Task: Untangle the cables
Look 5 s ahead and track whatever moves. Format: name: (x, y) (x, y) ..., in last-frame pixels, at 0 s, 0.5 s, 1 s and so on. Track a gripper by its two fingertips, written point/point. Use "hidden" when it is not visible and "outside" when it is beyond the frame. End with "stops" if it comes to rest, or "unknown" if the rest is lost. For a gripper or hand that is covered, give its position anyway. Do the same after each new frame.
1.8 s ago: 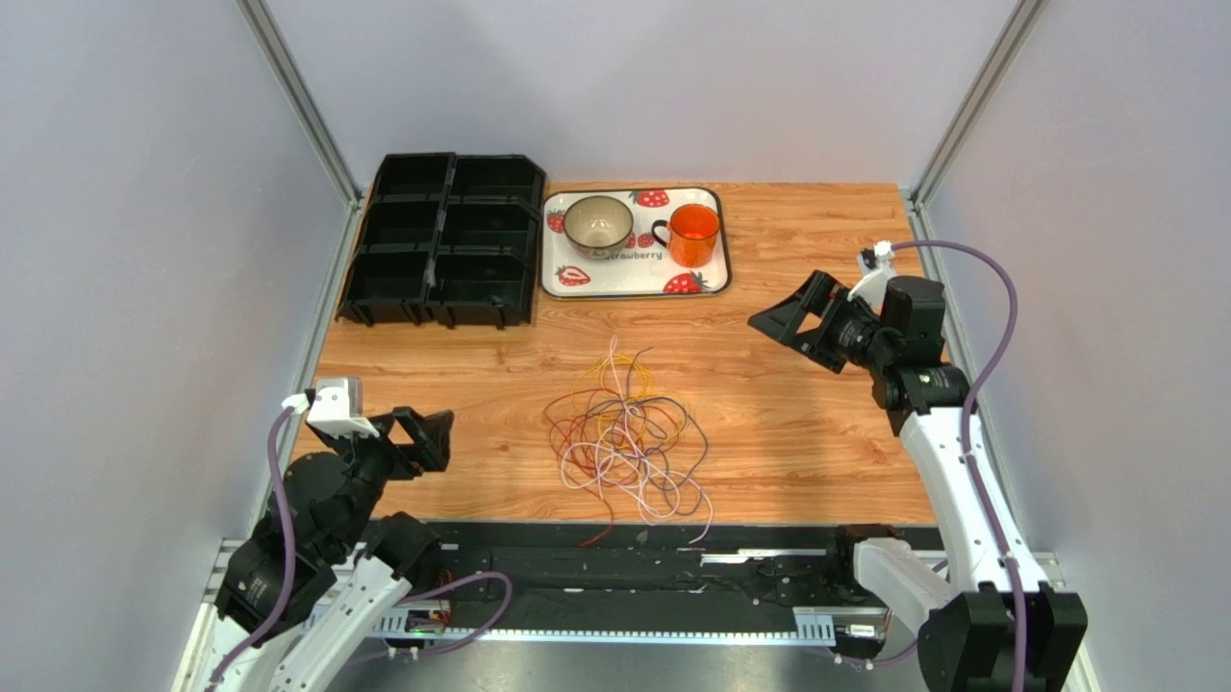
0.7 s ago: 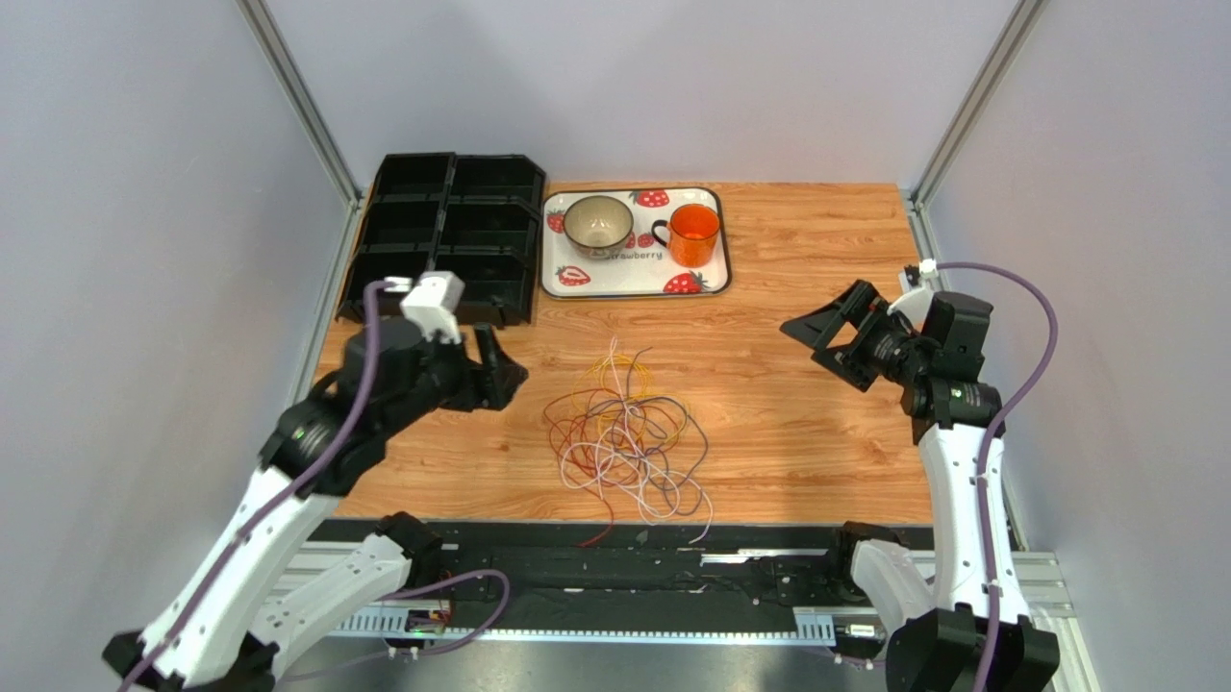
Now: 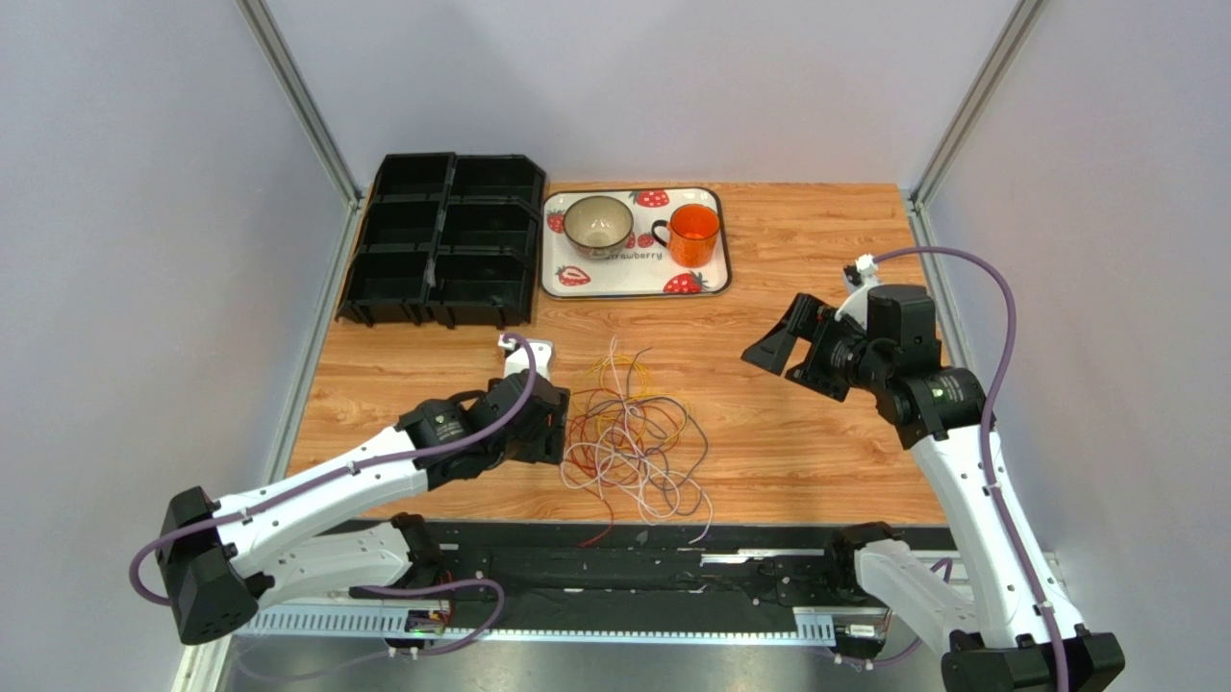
red cable: (591, 421) (591, 421) (593, 421) (596, 416) (591, 390) (574, 373) (587, 421) (588, 435) stops
robot's left gripper: (526, 433)/(563, 439) (534, 423)/(558, 425) (541, 433)/(559, 435) (555, 434)/(555, 434) (563, 326)/(563, 326) (537, 274)/(537, 274) (541, 404)/(541, 404) (561, 427)/(561, 427) (568, 438)/(577, 439) (570, 434)/(585, 438) (573, 447)/(590, 451)
robot's right gripper: (746, 354)/(787, 372) (714, 393)/(757, 405) (692, 398)/(737, 408) (690, 397)/(736, 406) (683, 398)/(728, 405) (680, 397)/(724, 401) (669, 404)/(712, 406) (660, 413)/(704, 413) stops

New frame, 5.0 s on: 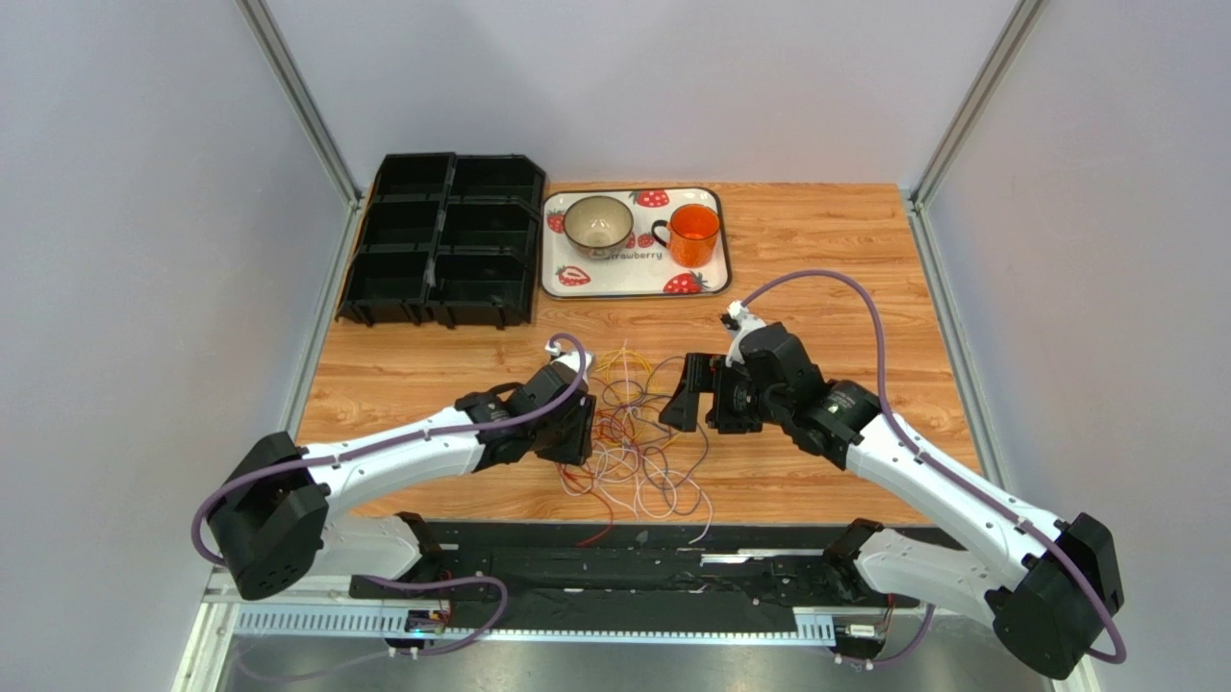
red cable: (591, 438) (587, 431) (494, 269) (501, 303) (502, 221) (501, 130) (495, 129) (510, 152) (491, 171) (489, 181) (492, 184)
robot's left gripper: (574, 447)/(590, 451) (578, 409)/(578, 409) (488, 288)/(488, 288) (490, 298)/(490, 298) (473, 191)/(473, 191) (476, 69)/(476, 69) (476, 88)/(476, 88) (490, 134)/(490, 134) (462, 136)/(462, 136) (469, 127)/(469, 127) (451, 132)/(496, 122)
robot's right gripper: (661, 417)/(705, 417) (662, 420)/(706, 420) (660, 419)/(704, 418) (673, 429)/(718, 429) (696, 436)/(743, 438) (685, 448)/(732, 444) (676, 457)/(721, 450) (671, 461)/(715, 454) stops

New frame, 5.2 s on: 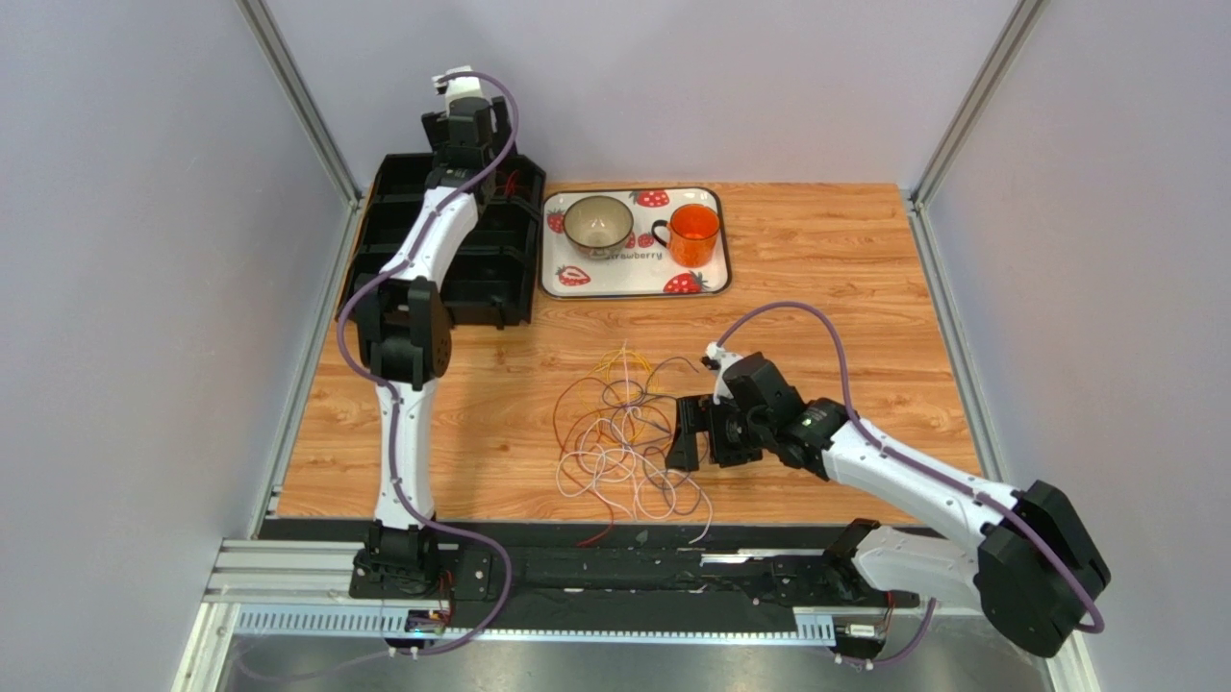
white cable: (637, 475) (637, 475) (637, 475) (637, 475) (637, 475) (641, 474) (656, 419) (652, 419) (652, 446) stops
robot's left gripper: (452, 145)/(497, 134) (462, 224)/(508, 208) (570, 387)/(611, 389) (571, 463)/(611, 466) (572, 479)/(608, 483) (607, 466)/(607, 466) (646, 333)/(646, 333) (600, 340)/(608, 342) (577, 409)/(621, 416) (627, 433)/(665, 442) (645, 440)/(678, 447)
robot's right gripper: (667, 463)/(709, 456) (673, 447)/(719, 438) (678, 448)/(726, 446) (677, 459)/(726, 458) (680, 467)/(729, 466) (680, 471)/(728, 468) (692, 455)/(741, 452) (697, 453)/(747, 450) (698, 455)/(749, 452) (720, 451)/(774, 452) (722, 455)/(776, 456)

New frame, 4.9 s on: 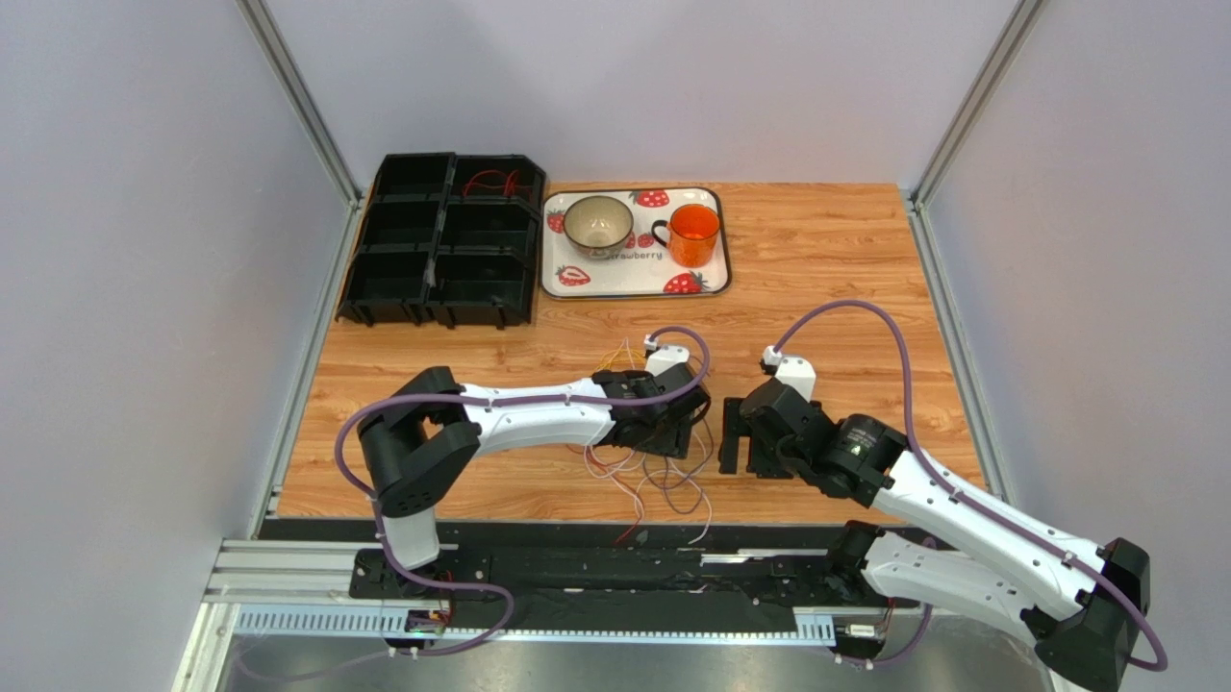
white cable: (652, 452) (652, 452) (652, 452) (655, 465) (653, 466) (638, 431) (604, 348) (585, 376) (525, 308) (492, 254) (490, 215)
robot's left gripper: (646, 440)/(679, 447) (645, 449)/(668, 453) (639, 453)/(655, 455) (644, 458)/(644, 458) (637, 451)/(637, 451) (621, 376)/(621, 376) (569, 290)/(569, 290) (558, 339)/(558, 339) (500, 287)/(500, 287) (462, 216)/(462, 216) (472, 184)/(472, 184)
robot's right gripper: (722, 455)/(776, 456) (721, 457)/(774, 458) (721, 460)/(773, 460) (720, 461)/(772, 461) (720, 461)/(772, 461) (713, 459)/(765, 459) (705, 464)/(755, 464) (686, 473)/(731, 471) (689, 484)/(734, 482) (687, 489)/(732, 487) (676, 498)/(721, 495)

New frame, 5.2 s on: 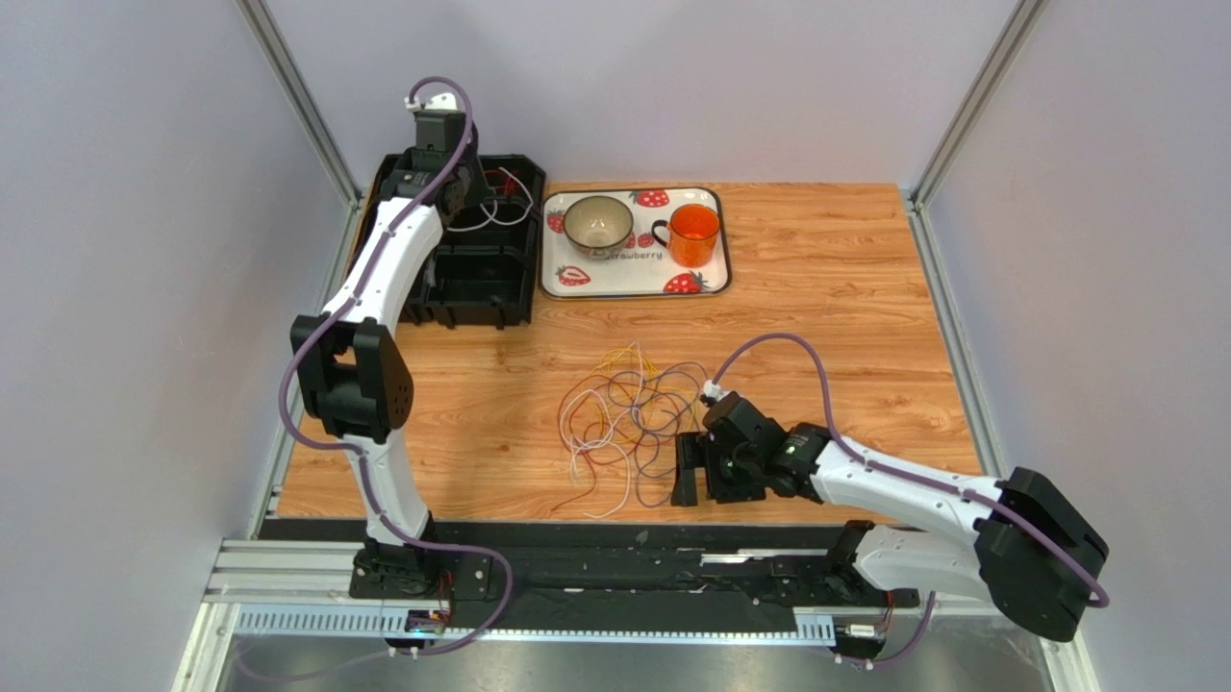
white cable: (490, 204) (502, 229) (488, 230) (464, 225) (485, 215) (498, 223) (495, 237) stops
robot's left gripper: (476, 190)/(476, 190) (471, 213)/(471, 213) (436, 210)/(436, 210) (443, 199)/(443, 199) (470, 178)/(470, 178) (487, 190)/(487, 190) (455, 201)/(491, 186) (466, 207)/(505, 193) (535, 376)/(570, 376) (542, 415)/(574, 415) (543, 412)/(573, 411)
robot's right gripper: (673, 501)/(718, 497) (659, 496)/(702, 491) (659, 496)/(702, 491) (658, 495)/(701, 491) (647, 491)/(689, 486) (646, 490)/(688, 485) (646, 490)/(688, 485) (669, 503)/(713, 497) (668, 478)/(715, 473) (639, 414)/(683, 408) (633, 367)/(660, 365)

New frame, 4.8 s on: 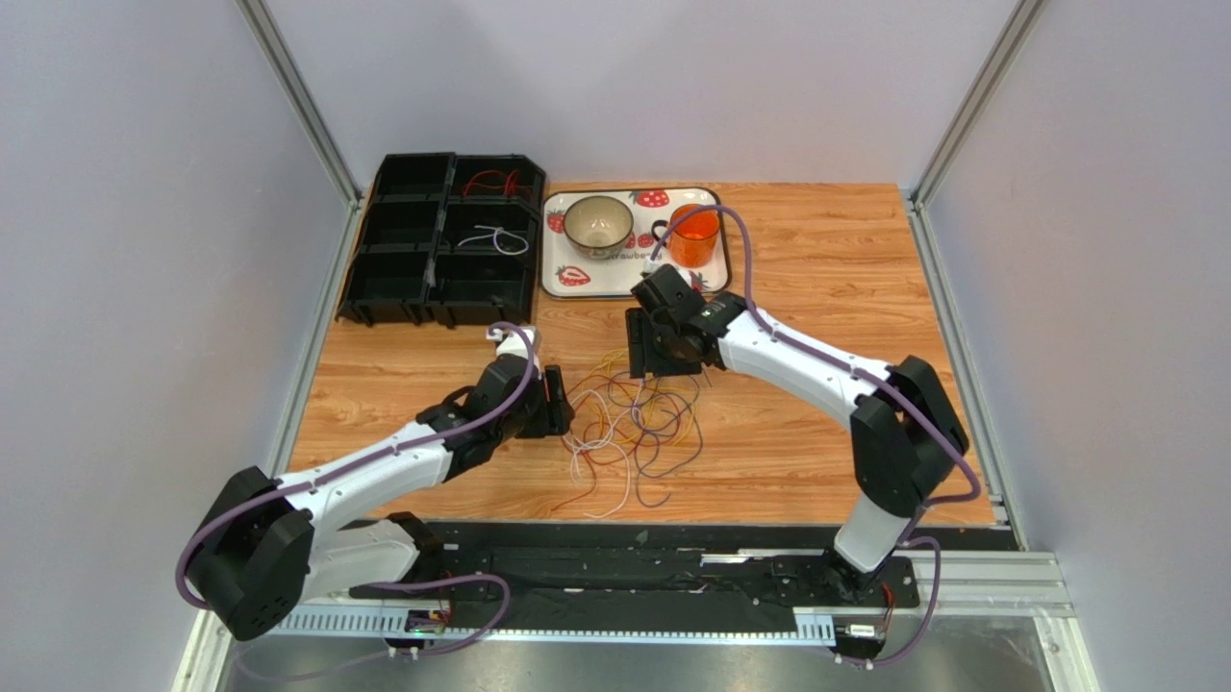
white cable: (608, 431) (609, 426) (610, 398) (663, 394) (651, 381) (656, 389) (660, 395) (662, 397) (731, 372) (739, 371) (681, 418)
dark purple cable: (660, 423) (659, 419) (642, 388) (682, 350) (672, 413) (674, 413) (675, 411) (675, 411) (669, 410) stops
robot's left gripper: (541, 414)/(572, 412) (544, 412)/(573, 410) (544, 414)/(572, 413) (545, 416)/(572, 415) (558, 414)/(586, 416) (603, 383)/(628, 401) (648, 382)/(668, 401) (660, 381)/(660, 381) (588, 373)/(588, 373) (567, 387)/(594, 391) (560, 385)/(588, 389)
robot's right gripper: (636, 373)/(668, 370) (640, 369)/(640, 369) (628, 254)/(628, 254) (670, 270)/(670, 270) (687, 266)/(687, 266) (688, 305)/(688, 305) (699, 307)/(699, 307) (703, 311)/(703, 311) (830, 221)/(830, 221) (824, 243)/(824, 243) (778, 379)/(779, 379)

